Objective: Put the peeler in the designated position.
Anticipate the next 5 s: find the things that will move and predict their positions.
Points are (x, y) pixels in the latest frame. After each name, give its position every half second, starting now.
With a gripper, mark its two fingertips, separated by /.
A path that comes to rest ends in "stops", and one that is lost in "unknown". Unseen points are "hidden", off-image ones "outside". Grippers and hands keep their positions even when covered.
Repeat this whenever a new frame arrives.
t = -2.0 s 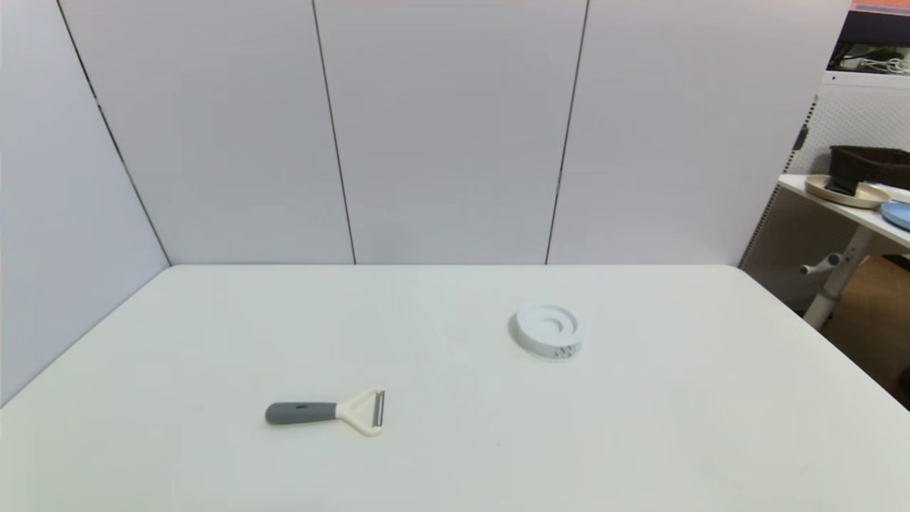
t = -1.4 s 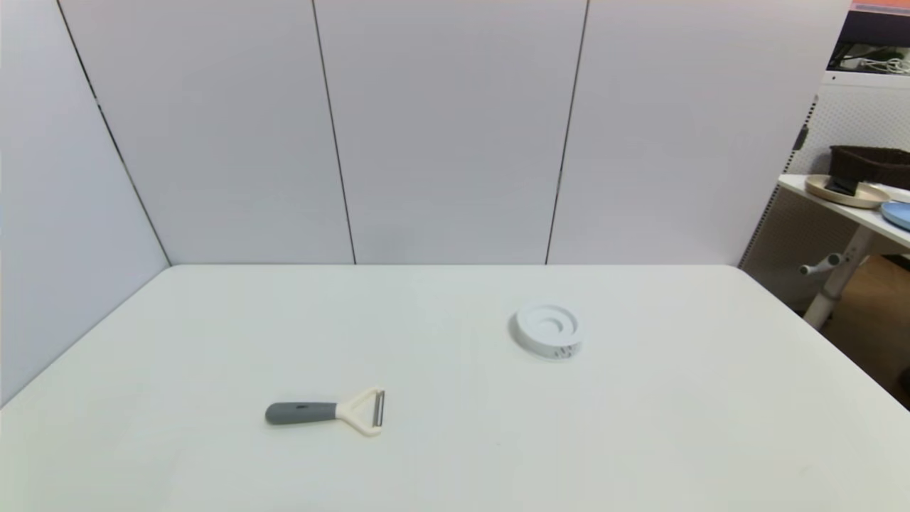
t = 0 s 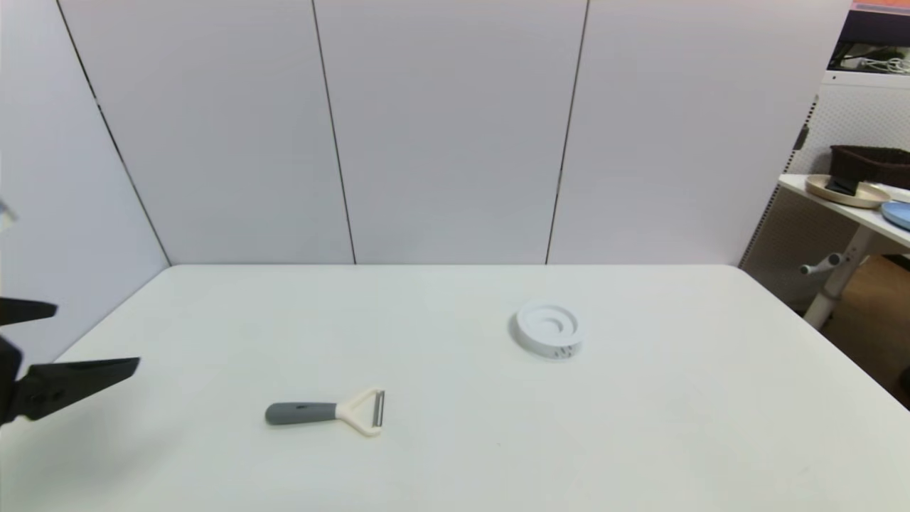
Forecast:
peeler with gray handle: (326, 412) (326, 412) (326, 412) (326, 412) (326, 412) (326, 412) (326, 412) (325, 411) (325, 409) (325, 404) (340, 356)
robot's left gripper: (48, 312)/(130, 367) (256, 317)/(271, 379) (309, 347)/(300, 414) (322, 372)/(309, 440) (331, 370)/(321, 440) (330, 377)/(320, 448) (330, 380)/(319, 451) (330, 382)/(319, 454) (331, 386)/(322, 443) (327, 407)/(326, 418) (344, 355)/(343, 365)

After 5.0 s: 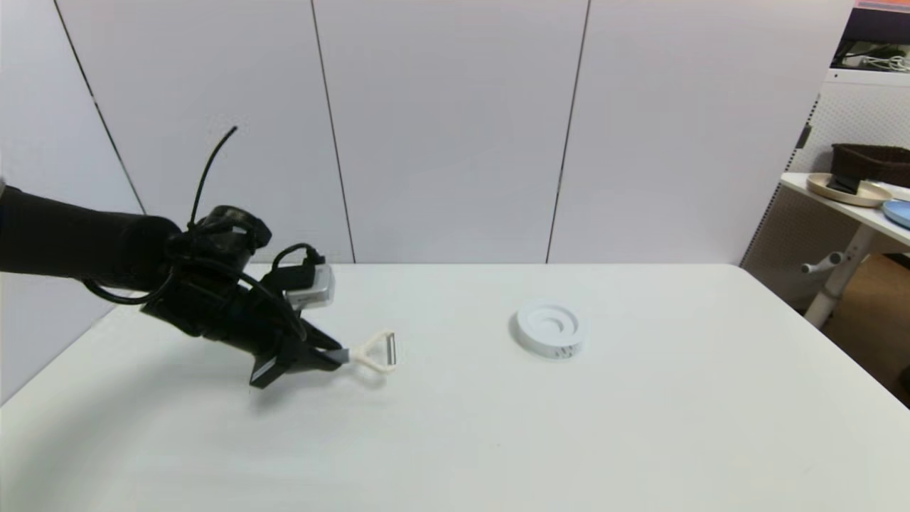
peeler with gray handle: (340, 356) (417, 279) (489, 244) (534, 241) (552, 262) (546, 275) (541, 273) (540, 277) (536, 292) stops
robot's left gripper: (344, 355)/(343, 365) (419, 259)/(420, 268) (495, 242)/(498, 250) (536, 231)/(541, 238) (552, 266)/(557, 274) (549, 275)/(554, 283) (544, 272)/(548, 279) (543, 272)/(547, 279) (537, 262)/(553, 288) (505, 225)/(527, 264) (445, 198)/(476, 248)

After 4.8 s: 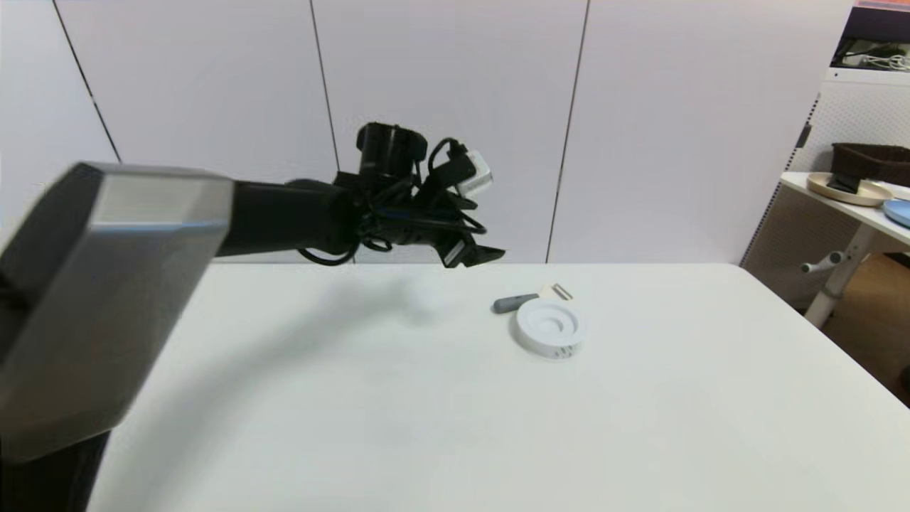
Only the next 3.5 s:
robot's left gripper: (480, 204)/(506, 249) (335, 223)/(374, 294) (83, 374)/(152, 475) outside outside outside stops

